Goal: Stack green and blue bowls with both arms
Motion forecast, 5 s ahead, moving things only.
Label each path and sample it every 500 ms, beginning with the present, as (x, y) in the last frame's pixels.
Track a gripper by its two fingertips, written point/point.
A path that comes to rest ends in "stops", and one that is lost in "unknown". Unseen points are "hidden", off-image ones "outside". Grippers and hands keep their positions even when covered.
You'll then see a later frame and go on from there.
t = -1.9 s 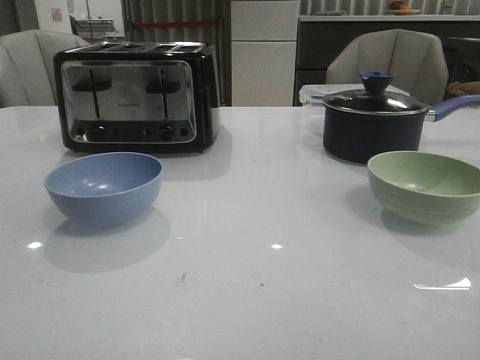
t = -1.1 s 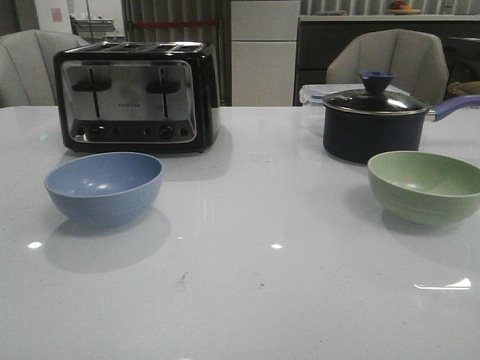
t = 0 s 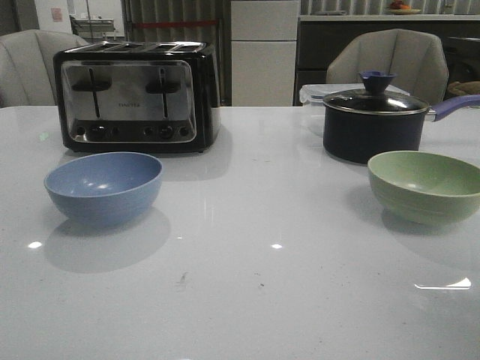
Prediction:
green bowl: (425, 187) (425, 187) (425, 187) (425, 187) (411, 168) (356, 167) (274, 212) (253, 237) stops
robot's right gripper: outside outside outside (469, 180)/outside (472, 199)/outside (396, 156)/(411, 156) (294, 214)/(308, 211) (277, 217)/(309, 212) (336, 105)/(371, 99) (464, 104)/outside outside

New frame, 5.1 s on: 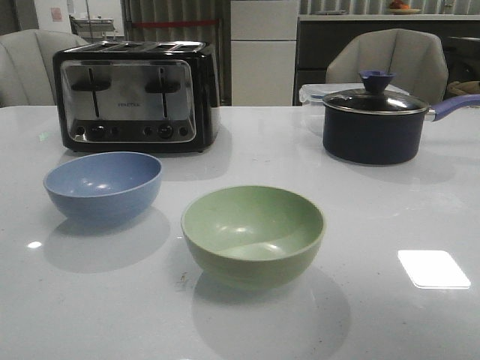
blue bowl: (103, 188) (103, 188) (103, 188) (111, 150) (144, 141) (197, 173) (250, 205) (251, 213) stops
robot's left gripper: outside (22, 164)/(61, 168) (67, 187)/(88, 188) (70, 168)/(79, 168) (117, 100)/(126, 100) (190, 143)/(199, 145) (206, 188)/(215, 190) (196, 171)/(224, 176) (82, 23)/(111, 28) outside outside

